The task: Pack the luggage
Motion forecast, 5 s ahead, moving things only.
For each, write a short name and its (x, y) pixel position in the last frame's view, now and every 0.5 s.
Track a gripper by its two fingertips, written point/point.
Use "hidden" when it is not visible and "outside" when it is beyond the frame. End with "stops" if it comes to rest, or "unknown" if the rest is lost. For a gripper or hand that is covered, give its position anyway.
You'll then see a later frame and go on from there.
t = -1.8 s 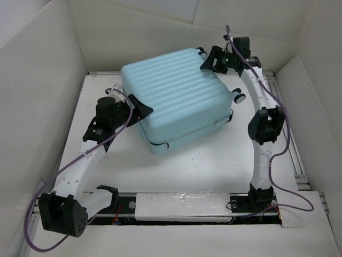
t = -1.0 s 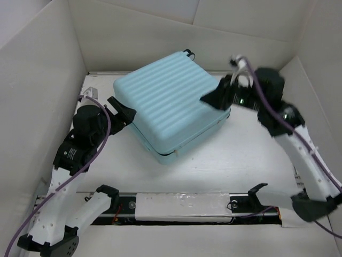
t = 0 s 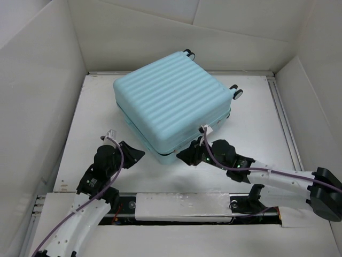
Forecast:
light blue suitcase: (173, 105) (173, 105) (173, 105) (174, 105) (178, 104) (182, 103) (184, 103) (187, 108) stops
robot's left gripper: (141, 154)/(144, 152) (138, 151)/(145, 144) (140, 149)/(145, 143) (141, 142)/(143, 140) (149, 141)/(150, 141) (154, 141)/(155, 141) (156, 144)/(157, 143) (178, 156)/(183, 154) (148, 152)/(155, 144) (145, 146)/(152, 139) (151, 139)/(154, 137)
robot's right gripper: (177, 154)/(180, 152) (176, 159)/(184, 154) (171, 160)/(177, 154) (170, 156)/(171, 155) (183, 157)/(183, 157) (173, 163)/(173, 163) (172, 160)/(172, 160) (195, 163)/(195, 163) (192, 166)/(192, 166) (192, 166)/(192, 166) (186, 170)/(186, 170)

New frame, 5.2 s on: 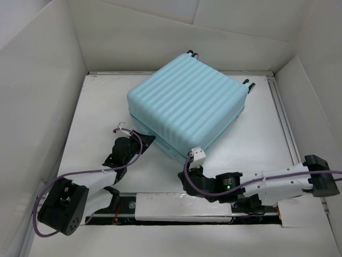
light blue suitcase: (188, 109) (187, 110) (187, 110) (186, 110) (185, 110) (188, 113) (195, 117) (199, 121) (199, 122) (194, 119) (182, 113)
robot's left gripper: (151, 139)/(154, 136) (152, 141)/(154, 139) (152, 142)/(154, 140) (152, 143)/(154, 141) (150, 143)/(152, 141) (147, 142)/(150, 140) (155, 144)/(157, 142) (157, 148)/(160, 146) (160, 153)/(163, 152) (161, 154)/(163, 152) (163, 155)/(166, 154)
robot's right gripper: (179, 173)/(179, 173) (160, 170)/(163, 169) (183, 177)/(196, 174) (186, 167)/(196, 165) (188, 167)/(188, 167) (179, 170)/(179, 170) (177, 174)/(177, 174) (160, 168)/(169, 162) (199, 136)/(199, 136) (247, 137)/(247, 137) (226, 111)/(226, 111)

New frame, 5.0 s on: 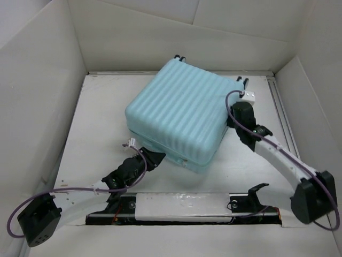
light blue suitcase: (184, 114) (158, 101) (158, 101) (158, 101) (158, 101) (158, 101) (168, 103) (176, 109) stops
robot's left gripper: (162, 155)/(165, 153) (180, 167)/(181, 167) (146, 133)/(156, 129) (128, 61)/(141, 52) (101, 102)/(105, 93) (108, 109)/(111, 101) (120, 117)/(122, 110) (121, 136)/(128, 122) (126, 124)/(137, 115) (129, 127)/(141, 120) (132, 125)/(143, 119)
robot's right gripper: (230, 117)/(230, 117) (204, 85)/(205, 85) (215, 112)/(215, 111) (216, 129)/(216, 129) (217, 130)/(217, 130) (205, 120)/(205, 120) (211, 118)/(211, 118) (222, 123)/(222, 123) (227, 121)/(227, 121) (202, 151)/(209, 148) (200, 152)/(208, 149)

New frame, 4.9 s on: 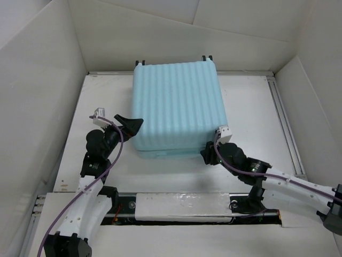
light blue suitcase: (178, 110) (180, 108) (189, 107) (196, 112) (198, 114) (201, 118) (201, 118) (201, 118) (201, 118) (201, 118) (198, 118)
robot's left gripper: (132, 125)/(143, 119) (135, 125)/(145, 121) (146, 122)/(158, 118) (151, 124)/(162, 120) (151, 133)/(160, 129) (148, 122)/(159, 116) (134, 102)/(146, 90) (141, 81)/(151, 68) (147, 79)/(156, 67) (155, 80)/(161, 69) (152, 82)/(156, 73)
robot's right gripper: (201, 152)/(208, 149) (207, 147)/(208, 147) (216, 146)/(216, 146) (174, 157)/(175, 156) (153, 157)/(153, 157) (157, 177)/(167, 170) (186, 168)/(187, 168) (185, 176)/(196, 168) (181, 179)/(192, 170) (193, 171)/(201, 167) (205, 163)/(211, 162)

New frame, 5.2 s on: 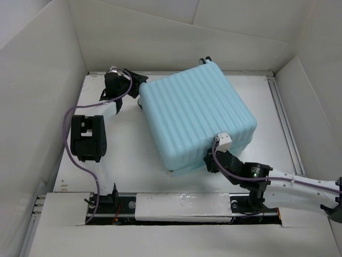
light blue suitcase: (196, 118) (176, 106) (180, 109) (180, 110) (179, 108) (180, 102) (174, 104) (172, 102) stops
robot's left gripper: (143, 87)/(147, 78) (114, 101)/(118, 90) (116, 106)/(121, 95) (116, 110)/(121, 99) (115, 112)/(119, 102) (123, 119)/(127, 110) (118, 119)/(121, 110) (113, 116)/(118, 106) (108, 122)/(115, 114) (116, 116)/(122, 112) (123, 117)/(132, 114)
robot's right gripper: (204, 157)/(210, 155) (204, 135)/(213, 131) (192, 173)/(198, 165) (192, 166)/(201, 161) (200, 159)/(200, 159) (217, 146)/(217, 146) (213, 142)/(213, 142) (215, 136)/(215, 136) (212, 140)/(217, 139) (210, 145)/(217, 143) (201, 139)/(207, 136)

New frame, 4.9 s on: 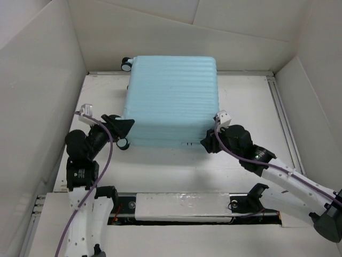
robot's left gripper: (124, 121)/(133, 119) (125, 88)/(136, 86) (141, 109)/(151, 109) (157, 97)/(171, 97) (178, 155)/(191, 158) (178, 146)/(191, 145) (180, 144)/(192, 142) (183, 143)/(192, 142) (185, 140)/(193, 138) (186, 139)/(193, 138) (155, 132)/(169, 127)
robot's right gripper: (201, 141)/(207, 137) (216, 137)/(216, 137) (216, 142)/(218, 141) (215, 141)/(221, 140) (215, 140)/(219, 138) (213, 138)/(217, 137) (212, 140)/(216, 138) (214, 139)/(214, 139) (213, 144)/(213, 144) (195, 144)/(195, 144) (191, 145)/(191, 145)

